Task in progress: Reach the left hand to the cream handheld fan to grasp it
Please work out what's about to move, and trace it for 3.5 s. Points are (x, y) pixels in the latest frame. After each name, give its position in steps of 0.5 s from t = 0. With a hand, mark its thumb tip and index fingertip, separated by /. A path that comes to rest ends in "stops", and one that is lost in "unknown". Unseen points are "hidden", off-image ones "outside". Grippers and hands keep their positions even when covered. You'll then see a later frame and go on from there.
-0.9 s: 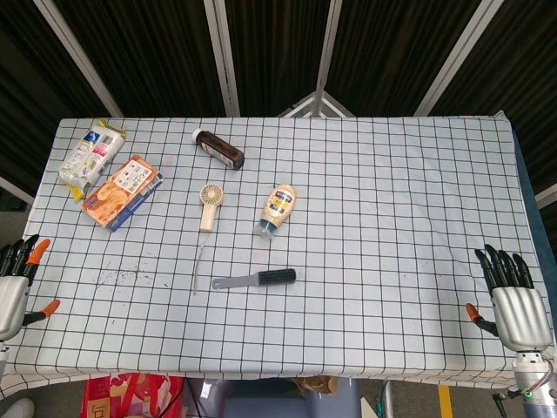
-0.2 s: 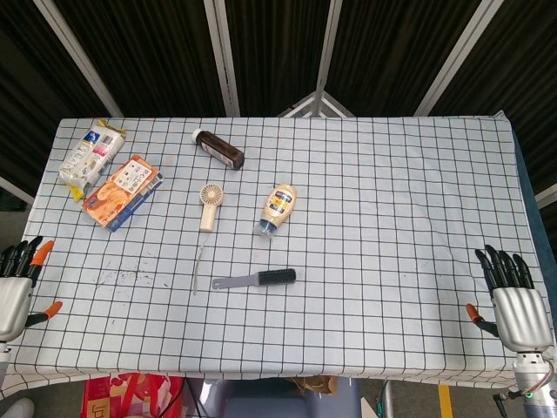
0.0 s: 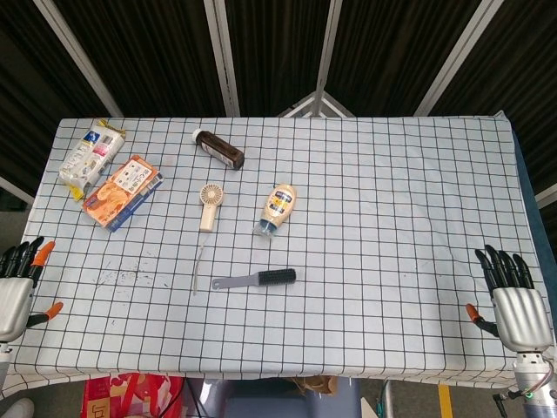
left hand: (61, 304)/(53, 243) (91, 273)/(96, 228) (162, 248)/(173, 213) (187, 243)/(199, 206) (192, 239)/(204, 202) (197, 241)/(208, 206) stops

